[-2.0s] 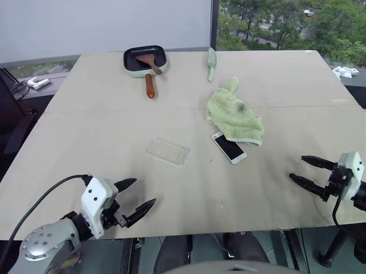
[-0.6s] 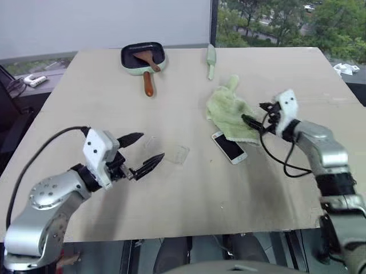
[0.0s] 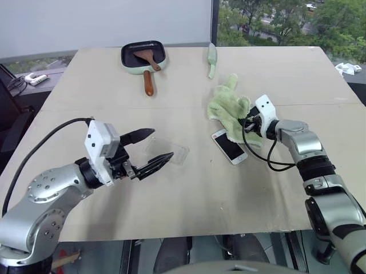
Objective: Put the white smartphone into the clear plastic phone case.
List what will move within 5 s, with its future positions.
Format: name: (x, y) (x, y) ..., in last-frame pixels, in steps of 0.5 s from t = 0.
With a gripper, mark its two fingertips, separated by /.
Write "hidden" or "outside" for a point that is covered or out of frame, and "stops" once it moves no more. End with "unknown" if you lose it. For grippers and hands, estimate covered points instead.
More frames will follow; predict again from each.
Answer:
green towel: (233, 112) (294, 99) (307, 101) (309, 102) (308, 102) (313, 104) (313, 103) (313, 104) (313, 104) (313, 104) (309, 105)
clear plastic phone case: (168, 151) (169, 152) (164, 153) (166, 152) (167, 152) (169, 151) (168, 151) (183, 161) (196, 165) (197, 169) (195, 169)
left gripper: (155, 130)/(174, 153) (169, 125)/(187, 150) (172, 126)/(190, 151) (168, 130)/(185, 155) (165, 135)/(177, 159) (162, 141)/(168, 165) (164, 149)/(165, 162) (182, 167)/(182, 171) (186, 162)/(189, 174) (174, 146)/(182, 172) (169, 142)/(181, 166)
right gripper: (242, 118)/(238, 120) (317, 88)/(315, 100) (327, 88)/(325, 91) (355, 88)/(353, 92) (311, 100)/(308, 112) (273, 133)/(268, 157) (264, 144)/(262, 173) (264, 144)/(261, 175) (257, 144)/(250, 170) (246, 144)/(230, 162) (242, 145)/(227, 160)

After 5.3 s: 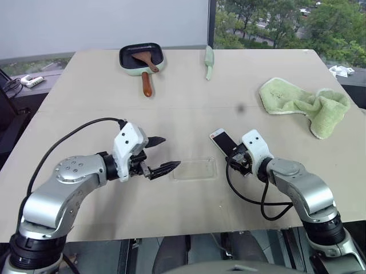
white smartphone: (227, 146) (222, 142) (217, 150) (211, 160) (208, 168) (207, 171) (208, 172) stops
left gripper: (166, 139)/(181, 162) (168, 138)/(181, 161) (175, 146)/(183, 162) (183, 157)/(185, 164) (190, 167)/(190, 170) (195, 171)/(195, 174) (197, 168)/(196, 171) (197, 169)/(196, 171) (194, 170)/(193, 172) (173, 169)/(172, 171) (170, 170)/(170, 172)
right gripper: (240, 146)/(226, 159) (236, 139)/(226, 156) (229, 142)/(224, 162) (222, 148)/(221, 170) (218, 153)/(220, 176) (216, 156)/(220, 179) (218, 157)/(220, 180) (219, 155)/(221, 179) (228, 152)/(228, 171) (239, 162)/(238, 168) (238, 166)/(238, 168)

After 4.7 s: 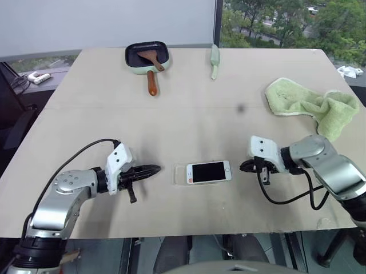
clear plastic phone case: (197, 174) (200, 174) (208, 173) (208, 172) (207, 169) (207, 171) (206, 171) stops
left gripper: (161, 167)/(161, 169) (176, 172)/(176, 174) (183, 172)/(183, 174) (185, 172)/(185, 174) (185, 172)/(185, 174) (187, 168)/(187, 170) (195, 169)/(194, 172) (199, 171)/(198, 173) (198, 173)/(197, 175) (195, 172)/(195, 175) (190, 165)/(193, 172)
right gripper: (240, 166)/(240, 168) (236, 166)/(236, 168) (233, 168)/(233, 170) (229, 166)/(229, 168) (228, 160)/(228, 163) (227, 157)/(227, 160) (223, 157)/(223, 159) (219, 158)/(219, 160) (217, 162)/(217, 164) (218, 163)/(217, 167) (220, 158)/(218, 169)

